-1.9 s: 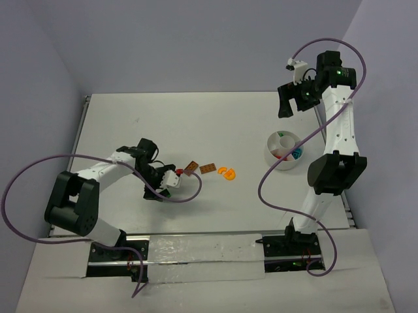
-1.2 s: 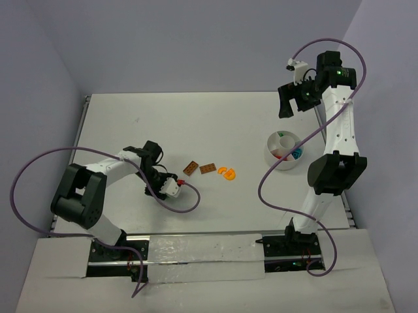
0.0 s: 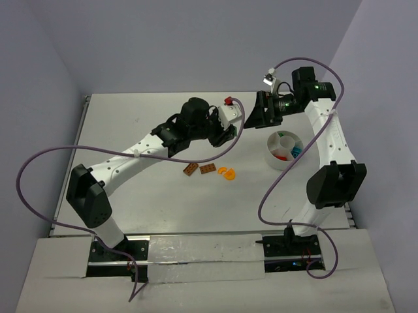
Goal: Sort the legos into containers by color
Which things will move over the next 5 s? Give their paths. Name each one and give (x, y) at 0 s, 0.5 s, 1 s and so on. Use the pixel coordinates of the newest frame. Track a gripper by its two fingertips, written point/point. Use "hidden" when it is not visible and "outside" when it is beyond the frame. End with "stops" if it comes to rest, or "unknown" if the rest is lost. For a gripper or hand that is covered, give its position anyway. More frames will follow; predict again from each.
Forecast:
green lego brick: (233, 133) hidden hidden hidden (292, 106) hidden hidden (283, 134) stops
robot's left gripper: (228, 127)/(233, 136) (235, 127)/(240, 136) (240, 128)/(245, 138) (232, 121)/(245, 141) (202, 112)/(217, 126) (199, 116)/(213, 129) (199, 118)/(213, 131) (196, 120)/(210, 133) (180, 141)/(196, 152) (176, 157)/(192, 169) (183, 168)/(192, 175)
robot's right gripper: (244, 126)/(255, 126) (239, 133)/(246, 134) (240, 132)/(244, 133) (245, 128)/(248, 128) (293, 115)/(297, 113) (297, 130)/(301, 127) (293, 134)/(297, 132) (290, 136)/(296, 133) (287, 125)/(301, 117) (273, 110)/(291, 102) (269, 108)/(287, 103)

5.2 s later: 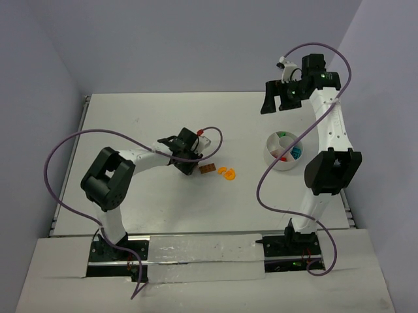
brown lego plate: hidden hidden (216, 138) (219, 138) hidden (255, 124) (268, 133) (275, 140) (273, 144) stops
robot's left gripper: (186, 169)/(191, 173) (195, 140)/(200, 146) (209, 138)/(214, 144) (212, 137)/(217, 143) (212, 135)/(217, 141) (198, 123)/(215, 140) (168, 120)/(189, 128) (167, 125)/(187, 133) (167, 127)/(188, 134) (186, 148)/(198, 163) (200, 169)/(206, 186)
robot's right gripper: (261, 112)/(278, 109) (239, 120)/(250, 120) (222, 127)/(229, 126) (220, 132)/(223, 132) (220, 134)/(222, 134) (235, 127)/(237, 127) (275, 133)/(277, 133) (277, 138)/(280, 139) (269, 137)/(286, 139) (261, 127)/(283, 130) (261, 125)/(284, 128)

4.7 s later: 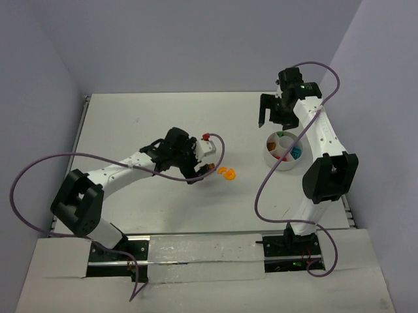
brown lego plate: (208, 168) (208, 168) (208, 168) hidden hidden hidden hidden (235, 141) (238, 139) (245, 136) (271, 132)
robot's left gripper: (195, 160)/(203, 178) (200, 167)/(207, 184) (202, 161)/(208, 178) (208, 168)/(210, 174) (206, 166)/(210, 177) (208, 159)/(210, 165) (224, 138)/(228, 145) (231, 139)/(235, 146) (233, 136)/(237, 143) (220, 125)/(235, 144) (189, 120)/(208, 132)
robot's right gripper: (261, 126)/(283, 129) (262, 124)/(284, 127) (261, 125)/(284, 127) (260, 128)/(282, 130) (258, 128)/(279, 130) (251, 132)/(271, 135) (239, 131)/(252, 134) (236, 135)/(245, 137) (237, 138)/(241, 138) (247, 135)/(248, 136) (275, 129)/(277, 129)

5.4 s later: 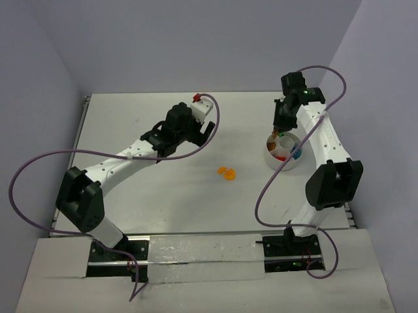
brown lego plate: (275, 134) (273, 141) (272, 145) hidden hidden hidden hidden hidden hidden hidden (272, 145)
round orange lego piece: (229, 174) (229, 174) (229, 174) (229, 174) (229, 174) (229, 174) (229, 174) (229, 174) (231, 174) (251, 156) (272, 137)
robot's left gripper: (189, 121)/(208, 134) (191, 125)/(208, 138) (171, 120)/(190, 128) (174, 131)/(190, 139) (173, 135)/(188, 145) (173, 135)/(188, 145) (173, 137)/(188, 146) (172, 136)/(187, 145) (171, 135)/(187, 145) (171, 135)/(187, 144) (172, 129)/(188, 138)
robot's right gripper: (276, 131)/(278, 131) (268, 134)/(284, 136) (254, 136)/(270, 134) (227, 172)/(240, 165) (222, 178)/(236, 169) (222, 180)/(236, 171) (222, 179)/(235, 170) (222, 178)/(234, 169) (223, 177)/(232, 171) (225, 162)/(234, 156) (262, 127)/(274, 125)

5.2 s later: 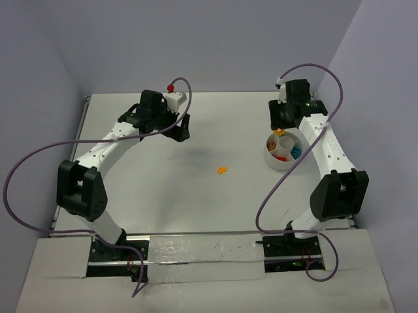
round orange lego piece: (279, 131) (285, 136) (287, 145) hidden hidden hidden hidden hidden hidden hidden hidden
curved orange lego piece: (222, 170) (222, 170) (222, 170) (222, 170) (222, 170) (222, 170) (222, 170) (222, 170) (220, 167) (220, 162) (249, 144)
robot's left gripper: (173, 128)/(189, 136) (174, 125)/(190, 134) (174, 125)/(191, 133) (175, 125)/(191, 133) (164, 120)/(181, 124) (168, 125)/(183, 132) (167, 125)/(182, 133) (166, 124)/(181, 132) (166, 125)/(181, 132) (165, 119)/(181, 126) (168, 114)/(183, 121)
robot's right gripper: (272, 127)/(284, 125) (278, 133)/(291, 131) (278, 137)/(294, 135) (261, 137)/(278, 133) (223, 163)/(235, 155) (224, 168)/(231, 158) (225, 173)/(227, 163) (224, 172)/(226, 163) (224, 169)/(225, 165) (223, 164)/(224, 162) (252, 144)/(254, 142)

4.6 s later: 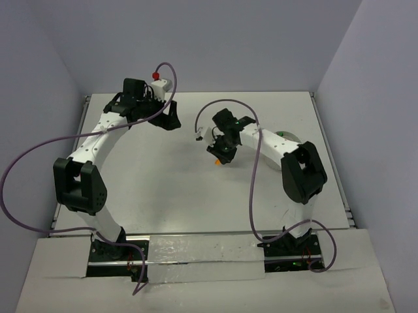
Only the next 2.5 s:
curved orange lego piece: (219, 161) (253, 141) (281, 139) (284, 142) hidden hidden
robot's left gripper: (165, 118)/(181, 125) (168, 114)/(183, 120) (173, 113)/(187, 119) (172, 112)/(187, 119) (172, 113)/(187, 119) (164, 113)/(180, 116)
robot's right gripper: (223, 163)/(224, 160) (256, 143)/(258, 141) (285, 142)/(288, 141) (290, 144)/(292, 142) (285, 141)/(295, 134) (236, 126)/(253, 115)

